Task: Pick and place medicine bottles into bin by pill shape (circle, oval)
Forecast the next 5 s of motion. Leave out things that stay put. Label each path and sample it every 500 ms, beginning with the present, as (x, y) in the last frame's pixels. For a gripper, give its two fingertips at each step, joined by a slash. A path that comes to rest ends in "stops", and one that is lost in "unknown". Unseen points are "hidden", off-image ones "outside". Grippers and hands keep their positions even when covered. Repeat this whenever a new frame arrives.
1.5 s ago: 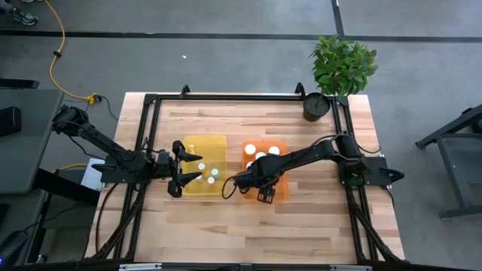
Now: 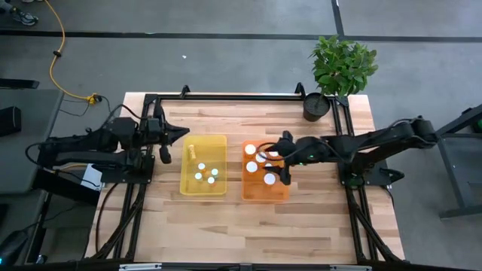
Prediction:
robot's left gripper: (190, 129)/(190, 129) (193, 144)/(193, 144) stops
robot's right gripper: (262, 168)/(264, 152) (268, 177)/(268, 162) (273, 177)/(273, 162) (299, 158)/(299, 157) stops

